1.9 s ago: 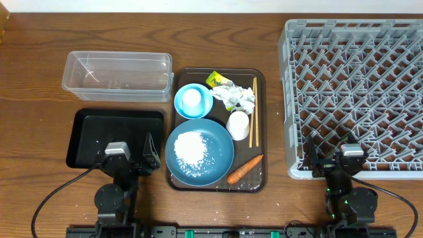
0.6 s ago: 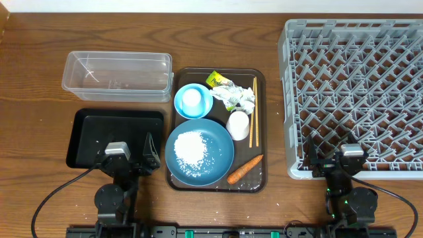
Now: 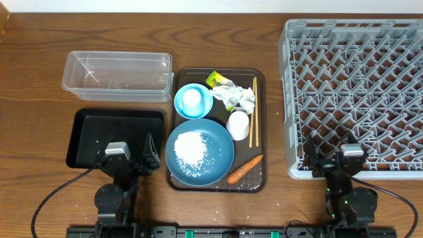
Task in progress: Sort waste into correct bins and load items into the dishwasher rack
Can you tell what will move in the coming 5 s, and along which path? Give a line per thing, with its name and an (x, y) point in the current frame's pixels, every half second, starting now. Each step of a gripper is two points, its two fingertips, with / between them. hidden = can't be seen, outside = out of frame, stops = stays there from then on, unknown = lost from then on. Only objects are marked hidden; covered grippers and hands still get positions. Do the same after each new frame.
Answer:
robot's left gripper: (115, 137)/(149, 134) (115, 137)/(149, 134) (115, 137)/(149, 134) (115, 137)/(149, 134) (132, 135)/(161, 135) (172, 148)/(185, 152) (173, 152)/(191, 152) (165, 155)/(197, 157) (181, 157)/(216, 163) (202, 159)/(235, 168) (215, 161)/(245, 165)

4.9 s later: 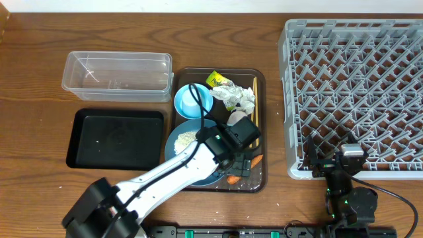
large blue plate: (200, 152) (200, 152) (199, 152) (199, 152) (198, 153) (198, 153) (199, 153) (198, 152) (192, 148) (175, 132) (164, 118)
white rice: (191, 149) (191, 149) (191, 149) (190, 149) (189, 150) (189, 150) (192, 149) (190, 148) (185, 144) (169, 131) (159, 123)
robot's left gripper: (211, 163)/(243, 168) (218, 159)/(238, 161) (220, 158)/(235, 159) (224, 159)/(233, 160) (228, 158)/(229, 158) (229, 156)/(229, 156) (230, 154)/(231, 154) (229, 154)/(230, 154) (226, 149)/(227, 149) (204, 125)/(205, 125) (191, 106)/(192, 106)

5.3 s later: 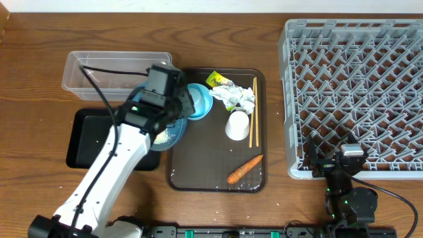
large blue plate: (158, 117) (155, 115) (153, 113) (147, 112) (138, 114) (130, 115) (126, 115) (123, 116) (123, 119) (124, 120) (128, 123)
white rice: (156, 129) (153, 129) (150, 126) (142, 127) (134, 135) (128, 142) stops
robot's left gripper: (184, 101)/(185, 101) (175, 97)/(176, 96) (163, 93)/(164, 93) (152, 93)/(153, 92) (139, 93)/(139, 93) (125, 94)/(125, 93) (117, 96)/(117, 95) (114, 97)/(114, 97) (117, 103)/(117, 102) (121, 108)/(121, 107) (124, 111)/(124, 111)

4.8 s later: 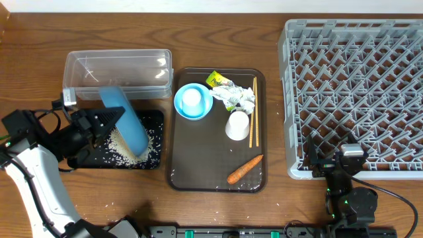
large blue plate: (124, 121) (135, 127) (125, 116) (157, 136) (171, 151) (185, 156) (195, 158) (198, 158) stops
robot's left gripper: (123, 110)/(123, 110) (130, 115)/(130, 114) (123, 104)/(123, 104) (160, 124)/(160, 124) (190, 147)/(191, 147) (211, 153)/(212, 153) (231, 156)/(232, 156) (227, 156)/(228, 156) (227, 156)/(232, 156) (232, 157)/(245, 160) (251, 176)/(268, 185)

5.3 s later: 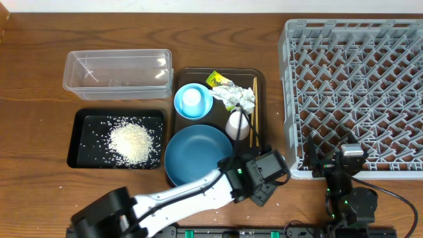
robot's left gripper: (252, 178)/(268, 191) (251, 164)/(265, 178) (246, 166)/(259, 181) (244, 161)/(257, 175) (243, 162)/(256, 176) (245, 168)/(254, 177) (253, 166)/(258, 171) (226, 133)/(232, 136) (133, 114)/(140, 112) (117, 133)/(122, 129) (123, 141)/(129, 136)

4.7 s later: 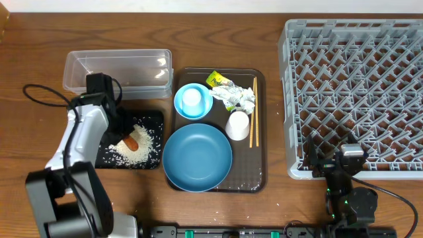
robot's left gripper: (121, 137)/(126, 132) (123, 142)/(129, 136) (117, 138)/(123, 132) (137, 133)/(156, 116) (191, 139)/(216, 138) (212, 142)/(236, 145) (225, 154)/(241, 157) (206, 149)/(227, 152) (172, 141)/(198, 140) (153, 142)/(182, 135) (101, 163)/(126, 141)

